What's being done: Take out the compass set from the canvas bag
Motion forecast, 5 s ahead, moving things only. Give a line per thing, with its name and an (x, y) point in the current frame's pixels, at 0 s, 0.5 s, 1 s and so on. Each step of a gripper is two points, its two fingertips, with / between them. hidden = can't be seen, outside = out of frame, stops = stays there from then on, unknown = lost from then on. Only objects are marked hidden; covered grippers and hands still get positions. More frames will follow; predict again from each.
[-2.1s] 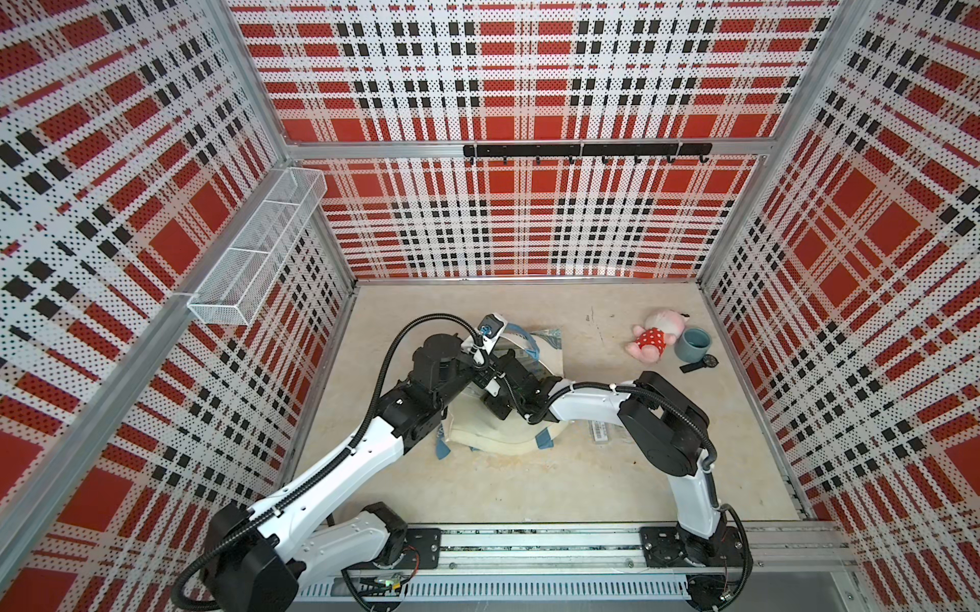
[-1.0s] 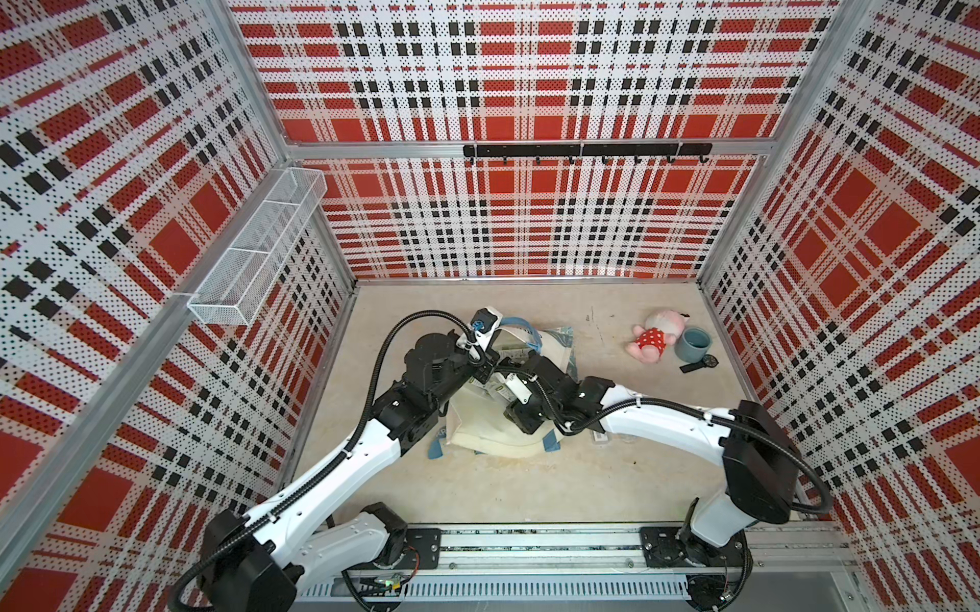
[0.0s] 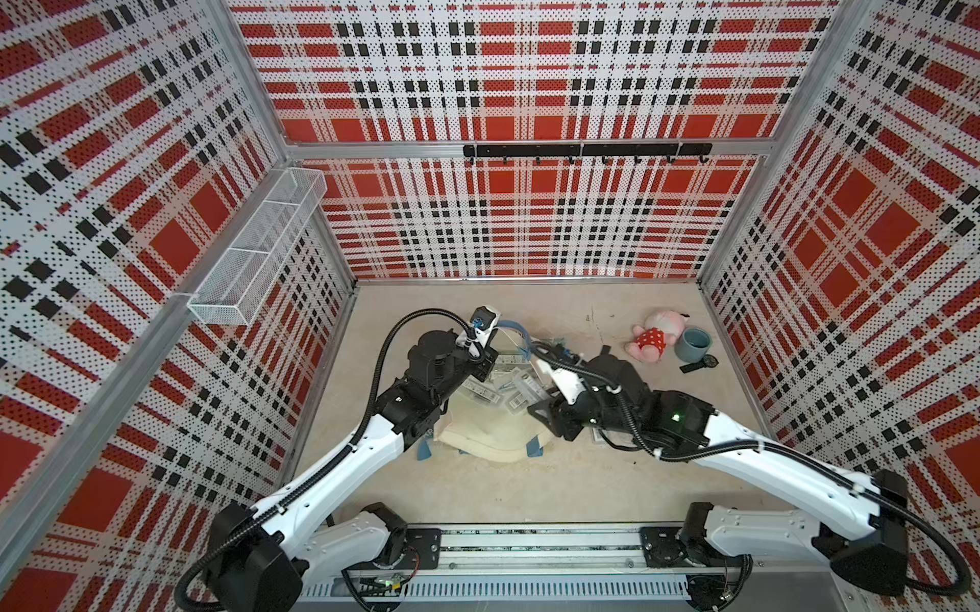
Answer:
small clear compass set case: (530, 392) hidden (646, 416) (647, 417) (648, 416) (649, 413) (648, 413) (647, 413) (646, 413) hidden hidden
robot's right gripper: (533, 406)/(547, 393) (637, 405)/(655, 410) (642, 407)/(659, 414) (638, 408)/(659, 418) (638, 402)/(656, 410) (636, 401)/(655, 409) (554, 395)/(569, 380) (498, 418)/(506, 404) (491, 405)/(501, 391) (484, 406)/(496, 390) (482, 409)/(499, 395)

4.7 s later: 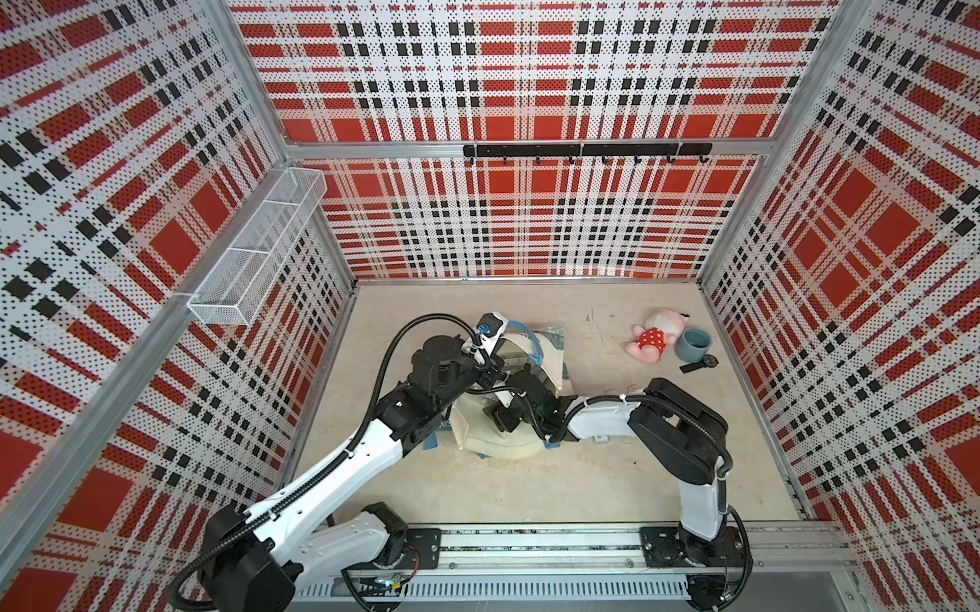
robot's left gripper: (504, 339)/(505, 339) (500, 339)/(501, 340) (499, 338)/(500, 338) (499, 336)/(500, 336) (499, 334)/(500, 334) (500, 331)/(501, 332) (504, 333)/(505, 334) (504, 327)/(505, 328) (498, 324)/(499, 325) stops
robot's right gripper: (485, 410)/(502, 393) (482, 410)/(497, 398) (484, 412)/(497, 403) (492, 412)/(500, 407) (496, 413)/(501, 409) (505, 414)/(511, 410) (511, 409)/(518, 406) (510, 420)/(516, 417) (513, 430)/(519, 427) (507, 452)/(512, 447) (528, 418)/(532, 414)

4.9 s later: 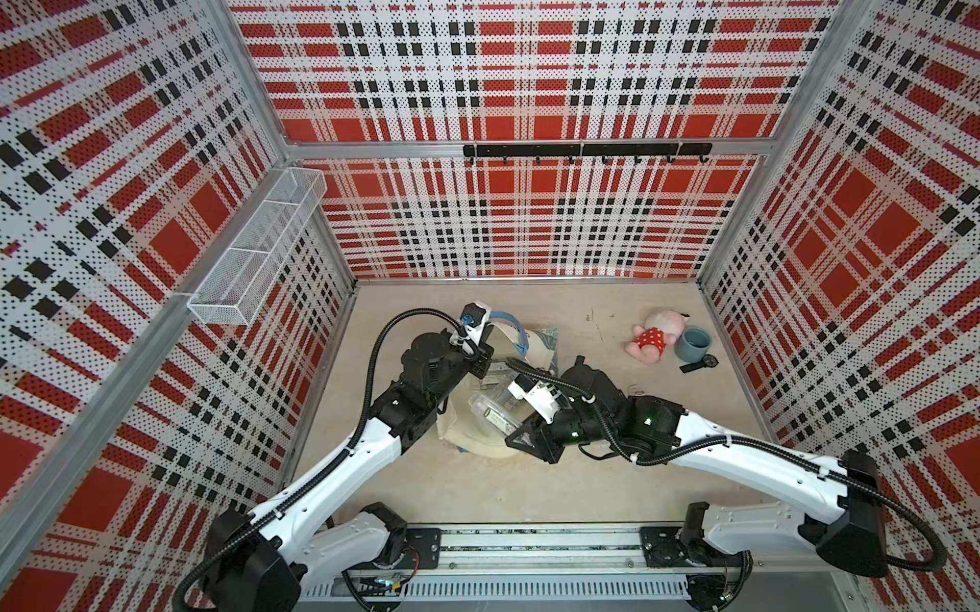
clear compass set case: (496, 415) hidden hidden hidden (671, 412) (671, 412) (668, 411) (661, 410) (659, 410) hidden hidden
robot's right gripper: (508, 440)/(512, 435) (633, 382)/(640, 384) (668, 409)/(676, 415) (668, 415)/(680, 425) (662, 402)/(683, 418) (662, 393)/(688, 410) (654, 394)/(675, 408) (650, 395)/(667, 406) (645, 385)/(666, 396) (537, 367)/(559, 349) (537, 368)/(546, 360)

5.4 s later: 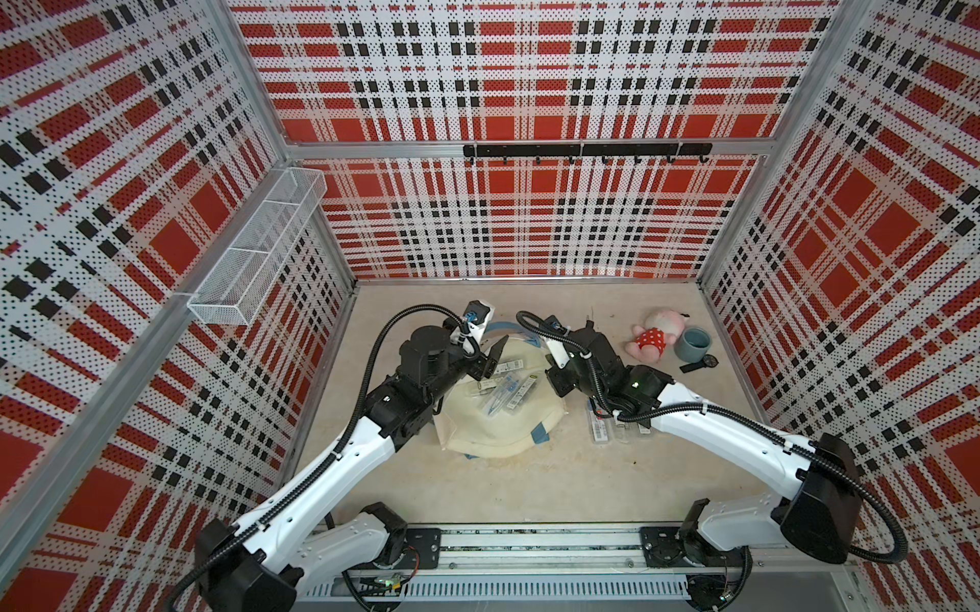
robot's left gripper: (478, 319)/(508, 340) (494, 325)/(518, 350) (505, 331)/(506, 332) stops
robot's right gripper: (547, 357)/(549, 356) (545, 352)/(547, 351) (548, 350)/(550, 349) (536, 390)/(545, 368) (526, 433)/(522, 413) (520, 423)/(513, 404) (525, 406)/(520, 392) (524, 396)/(522, 388) (513, 390)/(518, 380) (509, 383)/(520, 374) (499, 392)/(515, 390)

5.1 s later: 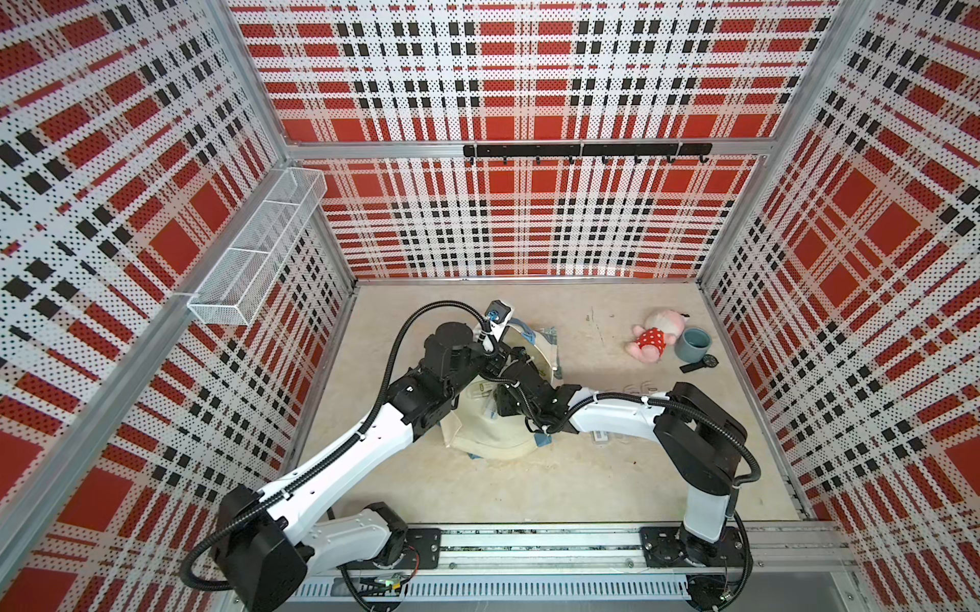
robot's right gripper: (496, 392)/(511, 391) (490, 384)/(512, 384) (492, 385)/(514, 385) (493, 386)/(509, 385) (495, 390)/(511, 388) (499, 397)/(514, 393) (501, 409)/(515, 401) (506, 420)/(518, 409) (509, 393)/(525, 386) (507, 433)/(518, 420) (503, 425)/(509, 407)

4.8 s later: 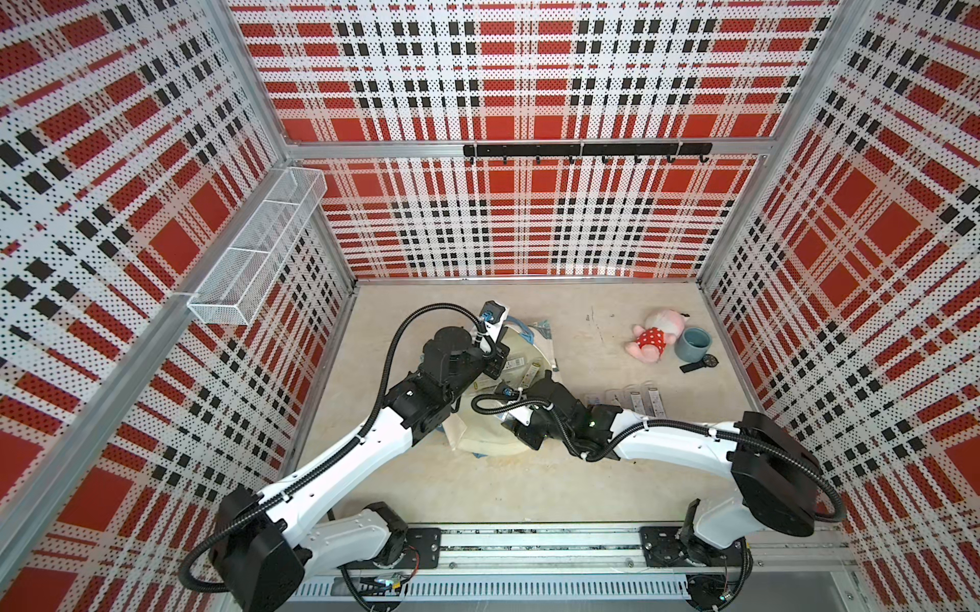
clear case with blue compass: (513, 421) (507, 404) (588, 470) (611, 494) (616, 488) (611, 486) stops
robot's right gripper: (503, 425)/(511, 409) (498, 413)/(506, 394) (574, 454)/(591, 450) (600, 478)/(616, 481) (603, 475)/(620, 477) (595, 471)/(615, 472) (570, 439)/(587, 432) (497, 421)/(511, 409) (519, 399)/(539, 391) (519, 383)/(540, 381) (513, 380)/(536, 380)

